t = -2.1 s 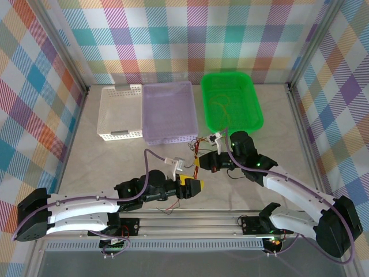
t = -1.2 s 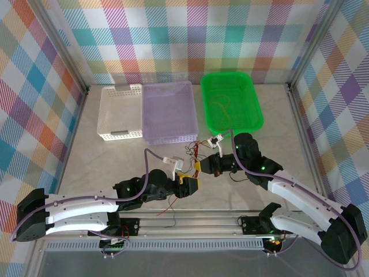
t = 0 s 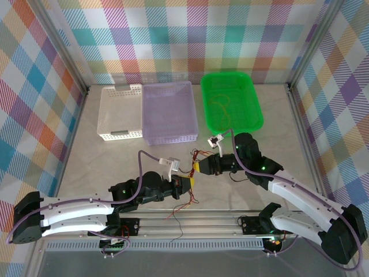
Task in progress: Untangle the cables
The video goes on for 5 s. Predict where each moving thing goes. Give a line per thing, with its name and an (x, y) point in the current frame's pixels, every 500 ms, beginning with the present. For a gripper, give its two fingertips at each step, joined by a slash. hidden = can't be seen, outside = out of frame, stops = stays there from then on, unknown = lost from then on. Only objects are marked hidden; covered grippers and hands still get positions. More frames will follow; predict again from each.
tangled bundle of cables: (191, 179) (190, 179) (190, 179) (190, 178) (186, 176) (183, 176) (184, 177) (185, 176) (186, 173) (189, 169) (192, 167)
red cable: (191, 179) (191, 180) (191, 180) (190, 179) (186, 177) (182, 175) (184, 176) (185, 176) (187, 173) (190, 169) (192, 167)
robot's left gripper: (193, 179)/(193, 179) (192, 180)/(192, 180) (192, 181)/(192, 181) (193, 181)/(193, 181) (189, 178)/(189, 178) (178, 176)/(178, 176) (185, 179)/(185, 179) (187, 179)/(187, 179) (183, 177)/(189, 179) (179, 177)/(188, 181) (178, 191)/(185, 195)
robot's right gripper: (194, 166)/(196, 165) (192, 170)/(195, 168) (194, 168)/(197, 166) (192, 166)/(194, 165) (196, 165)/(196, 165) (203, 161)/(203, 161) (187, 168)/(190, 166) (187, 167)/(190, 166) (189, 163)/(189, 163) (192, 162)/(192, 162) (196, 154)/(196, 154)

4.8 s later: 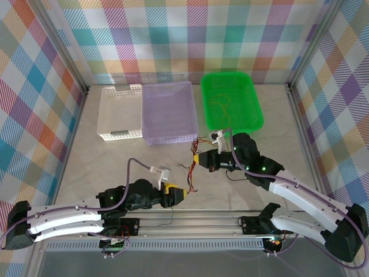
tangled bundle of cables: (191, 167) (192, 166) (191, 166) (192, 163) (188, 158) (183, 154) (177, 154) (182, 157) (185, 161) (188, 164) (190, 167)
red cable: (192, 167) (193, 166) (191, 166) (184, 168) (167, 158) (150, 149) (151, 146) (165, 141) (173, 144) (180, 148) (187, 152)
robot's left gripper: (178, 187)/(186, 191) (175, 194)/(183, 198) (178, 197)/(179, 198) (157, 182)/(157, 182) (142, 179)/(142, 179) (107, 163)/(107, 163) (106, 155)/(106, 155) (132, 151)/(132, 151) (158, 158)/(159, 158) (170, 164)/(170, 164) (171, 165)/(171, 165)
robot's right gripper: (195, 157)/(195, 157) (197, 154)/(197, 154) (196, 155)/(196, 155) (215, 149)/(215, 149) (235, 149)/(235, 149) (253, 150)/(253, 150) (240, 149)/(240, 149) (211, 159)/(213, 159) (198, 147)/(204, 145) (189, 150)/(196, 146) (185, 154)/(191, 152)

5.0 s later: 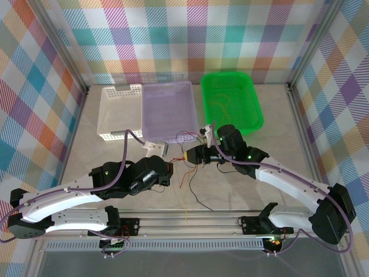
red cable: (187, 152) (185, 162) (187, 169) (198, 150) (197, 150) (194, 152) (191, 154) (188, 153) (185, 152) (188, 149) (205, 147)
robot's left gripper: (171, 165)/(171, 165) (172, 164)/(172, 164) (170, 164)/(170, 164) (153, 163)/(168, 166) (176, 170)/(192, 174) (189, 161)/(202, 164) (185, 160)/(193, 161) (181, 158)/(188, 158) (182, 155)/(186, 154) (185, 153)/(185, 153) (171, 157)/(171, 157)
robot's right gripper: (185, 154)/(191, 152) (179, 168)/(182, 165) (179, 166)/(179, 166) (205, 146)/(205, 146) (202, 143)/(202, 143) (194, 149)/(194, 149) (192, 151)/(192, 151) (188, 153)/(188, 153) (185, 151)/(185, 151) (185, 150)/(185, 150) (196, 151)/(196, 151)

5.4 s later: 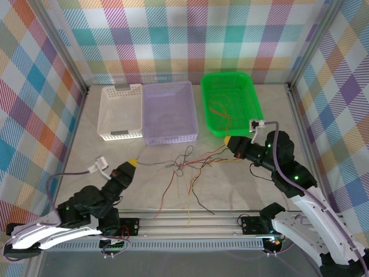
tangled bundle of cables: (191, 169) (192, 168) (205, 171) stops
red cable: (219, 144) (242, 139) (264, 137) (248, 117) (228, 99) (189, 91) (172, 102) (167, 110) (163, 112) (159, 113) (159, 113)
robot's left gripper: (136, 159)/(136, 159) (102, 157)/(102, 157) (78, 145)/(78, 145) (132, 144)/(139, 145) (131, 145)/(151, 146) (117, 147)/(144, 150) (108, 148)/(135, 151) (113, 149)/(139, 152) (114, 149)/(140, 152) (121, 150)/(146, 155) (127, 154)/(152, 158)
robot's right gripper: (226, 139)/(226, 139) (256, 137)/(256, 137) (272, 134)/(272, 134) (258, 121)/(258, 121) (229, 86)/(229, 86) (186, 76)/(186, 76) (174, 105)/(174, 105) (177, 111)/(177, 111) (175, 107)/(183, 107) (194, 125)/(204, 125) (199, 170)/(209, 170)

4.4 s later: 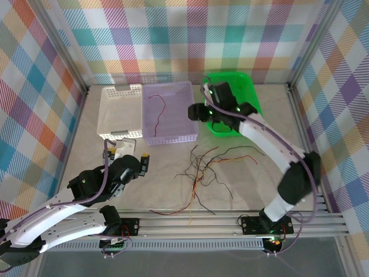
tangled bundle of cables: (204, 174) (204, 174) (204, 174) (195, 168) (189, 163) (185, 161) (183, 163) (186, 167) stops
robot's left gripper: (118, 149)/(143, 154) (127, 152)/(151, 157) (129, 159)/(152, 162) (146, 164)/(168, 167) (168, 173)/(185, 176) (175, 173)/(186, 175) (178, 171)/(180, 172) (176, 170)/(176, 170) (175, 173)/(175, 173) (174, 174)/(174, 174) (162, 177)/(169, 177)
robot's right gripper: (190, 113)/(200, 113) (201, 169)/(211, 168) (197, 174)/(204, 174) (192, 162)/(192, 162) (189, 154)/(189, 154) (184, 155)/(184, 155) (181, 156)/(181, 156) (186, 156)/(186, 156) (190, 161)/(195, 162) (184, 179)/(190, 179) (175, 183)/(183, 181)

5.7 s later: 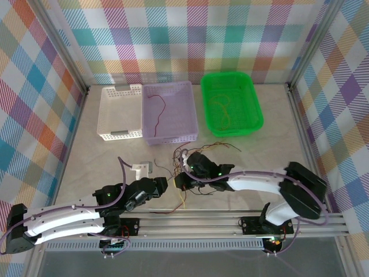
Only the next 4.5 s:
tangled bundle of cables: (187, 168) (190, 160) (189, 160) (191, 162) (190, 164) (192, 165) (194, 166) (195, 168) (195, 172) (197, 173)
robot's left gripper: (156, 180)/(165, 179) (169, 183)/(181, 183) (180, 181)/(194, 185) (161, 171)/(178, 174) (177, 174)/(192, 180) (194, 172)/(209, 181) (195, 164)/(215, 171) (170, 164)/(192, 168) (158, 163)/(178, 163) (171, 162)/(189, 164)
robot's right gripper: (175, 182)/(175, 182) (182, 157)/(182, 157) (184, 158)/(184, 158) (189, 157)/(189, 157) (189, 156)/(189, 156) (189, 155)/(189, 155) (191, 154)/(191, 154) (197, 155)/(197, 155) (201, 161)/(201, 161) (199, 163)/(199, 163)

